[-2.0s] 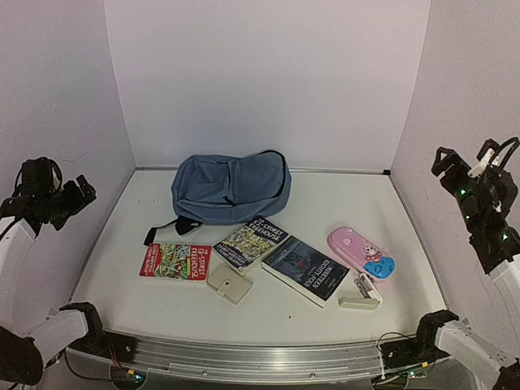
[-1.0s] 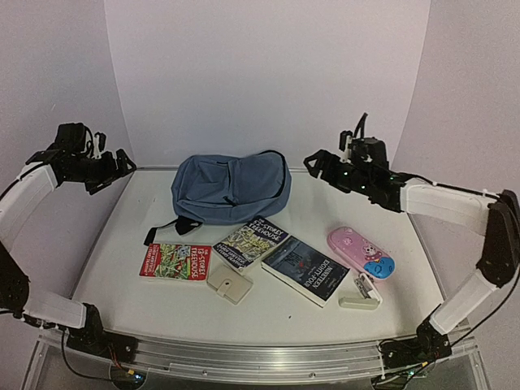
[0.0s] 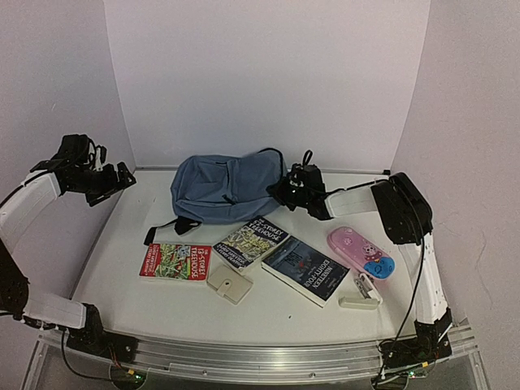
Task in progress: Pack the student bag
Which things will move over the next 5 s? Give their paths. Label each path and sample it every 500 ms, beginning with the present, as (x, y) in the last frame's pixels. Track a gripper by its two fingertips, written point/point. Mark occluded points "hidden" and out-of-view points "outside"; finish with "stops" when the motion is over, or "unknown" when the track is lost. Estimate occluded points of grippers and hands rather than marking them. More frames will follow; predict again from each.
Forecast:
blue backpack: (228, 188) (228, 182) (213, 234) (215, 237) (217, 240) (217, 244) (215, 249) (216, 256) (216, 262) (215, 264) (218, 259)
robot's left gripper: (110, 194)/(135, 181) (110, 194)/(135, 181) (118, 197)/(142, 184) (156, 207)/(180, 198) (202, 213)/(229, 204) (219, 216)/(239, 214) (225, 220)/(226, 220) (220, 232)/(220, 232) (225, 242)/(226, 242) (237, 235)/(238, 235) (220, 208)/(243, 225)
robot's right gripper: (268, 190)/(269, 190) (253, 164)/(253, 165) (224, 244)/(241, 251) (258, 213)/(297, 218) (279, 193)/(314, 200) (288, 225)/(318, 232) (291, 218)/(321, 227) (276, 203)/(303, 208) (266, 231)/(284, 233) (254, 267)/(263, 269) (282, 235)/(297, 240)

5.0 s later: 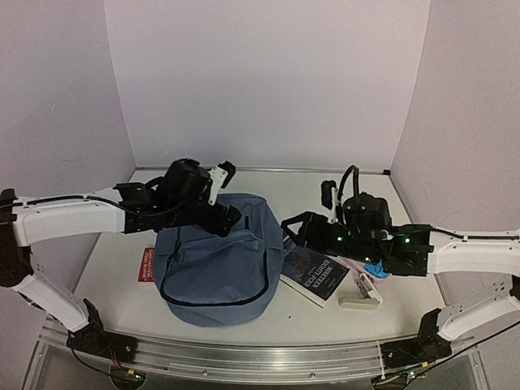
robot's left gripper: (213, 202)/(239, 217) (135, 220)/(161, 209) (143, 239)/(160, 221) (153, 235)/(170, 218) (162, 238)/(174, 228) (171, 235)/(171, 234) (169, 231)/(169, 231) stops
robot's right gripper: (282, 226)/(298, 232) (191, 243)/(208, 245) (163, 258)/(175, 263) (167, 255)/(177, 262) (169, 255)/(177, 262) (176, 249)/(181, 254) (178, 251)/(184, 257) (179, 252)/(181, 254) (185, 247)/(185, 247) (182, 250)/(182, 250) (178, 266)/(178, 266)

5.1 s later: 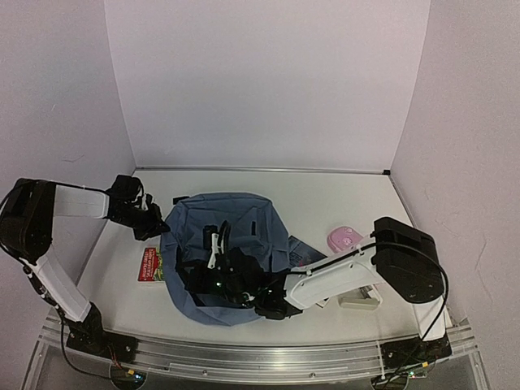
blue backpack: (224, 257) (220, 251) (219, 253) (219, 253) (219, 251) (216, 244) (215, 237) (222, 233) (225, 236) (221, 237) (221, 236)
robot's left gripper: (167, 229)/(168, 229) (168, 220)/(169, 219) (145, 217)/(167, 205) (148, 264)/(168, 251) (167, 268)/(168, 267) (166, 253)/(166, 253) (157, 237)/(157, 237) (170, 225)/(171, 224) (148, 217)/(171, 208) (154, 243)/(177, 230) (149, 268)/(166, 259)
robot's right gripper: (178, 267)/(178, 267) (180, 287)/(180, 287) (176, 288)/(176, 288) (174, 284)/(174, 284) (173, 284)/(173, 284) (178, 282)/(178, 282) (189, 280)/(189, 280) (207, 274)/(207, 274) (193, 269)/(193, 269) (180, 270)/(180, 270) (180, 268)/(180, 268)

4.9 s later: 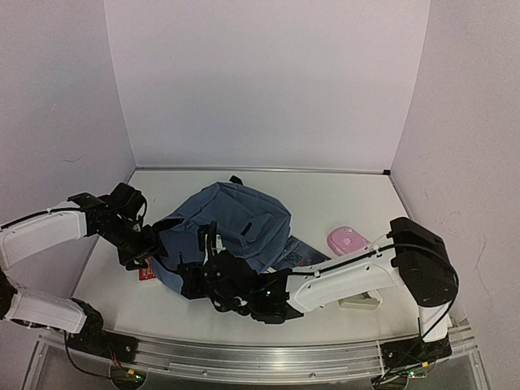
blue backpack: (221, 236) (221, 236) (217, 234) (213, 232) (212, 231) (212, 230) stops
robot's left gripper: (148, 265)/(167, 255) (160, 261)/(161, 261) (154, 253)/(154, 253) (150, 251)/(150, 251) (138, 247)/(158, 238) (179, 221)/(199, 217) (210, 256)/(224, 256) (225, 258)/(225, 258) (223, 258)/(223, 258) stops
robot's right gripper: (180, 268)/(180, 268) (181, 268)/(181, 268) (204, 262)/(204, 262) (222, 253)/(222, 253) (233, 244)/(233, 244) (234, 245)/(234, 245) (235, 246)/(235, 246) (236, 247)/(236, 247) (243, 242)/(243, 242) (248, 235)/(248, 235) (260, 227)/(260, 227)

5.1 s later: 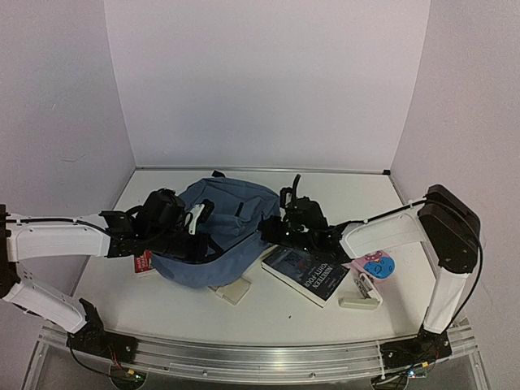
robot's left gripper: (222, 254)/(222, 254) (222, 252)/(222, 252) (221, 240)/(236, 240) (154, 231)/(181, 221) (129, 274)/(154, 255) (145, 271)/(161, 255) (155, 281)/(157, 279) (158, 281)/(158, 280) (159, 277)/(160, 276) (149, 286)/(158, 276) (155, 280)/(162, 273)
robot's right gripper: (263, 224)/(263, 224) (263, 224)/(263, 224) (289, 195)/(308, 201) (261, 208)/(283, 204) (193, 252)/(215, 239) (188, 269)/(210, 253) (184, 289)/(204, 270) (190, 282)/(194, 278) (193, 264)/(193, 264) (232, 196)/(232, 196) (247, 191)/(247, 191)

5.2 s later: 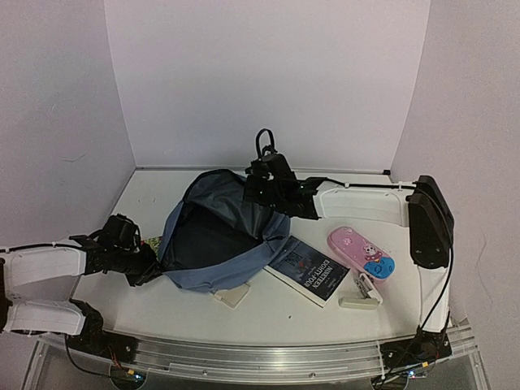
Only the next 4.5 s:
blue backpack: (223, 232) (234, 223) (240, 222) (241, 222) (241, 222) (241, 222) (238, 222) (232, 218) (238, 206) (240, 202)
robot's left gripper: (162, 271)/(163, 269) (172, 257)/(172, 257) (178, 242)/(178, 242) (178, 240)/(178, 240) (177, 242)/(178, 242) (177, 244)/(177, 243) (171, 245)/(172, 245) (156, 213)/(157, 212) (173, 188)/(177, 187) (158, 182)/(178, 177)
robot's right gripper: (255, 185)/(255, 185) (271, 182)/(280, 185) (293, 165)/(313, 172) (300, 142)/(325, 147) (224, 229)/(253, 206) (214, 265)/(233, 239) (231, 244)/(235, 240) (271, 172)/(271, 172) (280, 191)/(280, 191) (277, 204)/(277, 204)

